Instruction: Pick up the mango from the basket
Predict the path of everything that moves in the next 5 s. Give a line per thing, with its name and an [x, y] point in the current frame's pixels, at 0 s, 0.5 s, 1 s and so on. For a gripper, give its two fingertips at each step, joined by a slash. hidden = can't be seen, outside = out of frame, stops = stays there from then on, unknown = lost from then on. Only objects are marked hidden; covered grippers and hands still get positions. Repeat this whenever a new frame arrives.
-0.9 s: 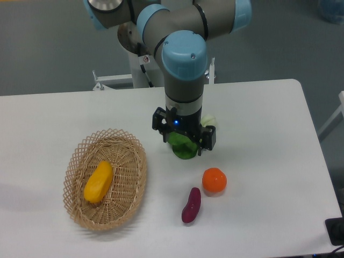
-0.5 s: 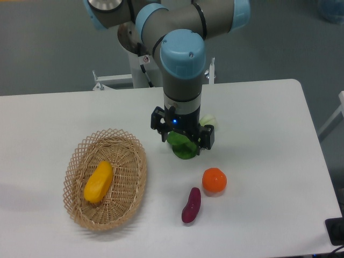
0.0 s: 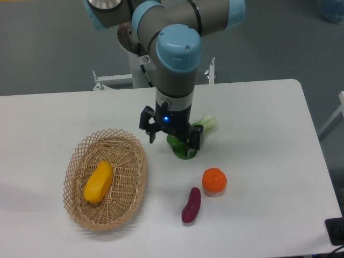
yellow mango: [98, 182] [98, 182] [98, 182] [99, 183] [99, 183] [100, 184] [103, 185] [128, 183] [174, 175] [214, 164] [236, 157]
gripper: [186, 154]/[154, 141] [161, 162]/[127, 154] [129, 178]/[98, 170] [118, 186]/[90, 177] [114, 190]/[86, 181] [108, 190]/[91, 185] [106, 190]/[92, 186] [129, 188]/[113, 185] [186, 177]/[169, 173] [236, 165]/[219, 160] [247, 160]/[230, 154]

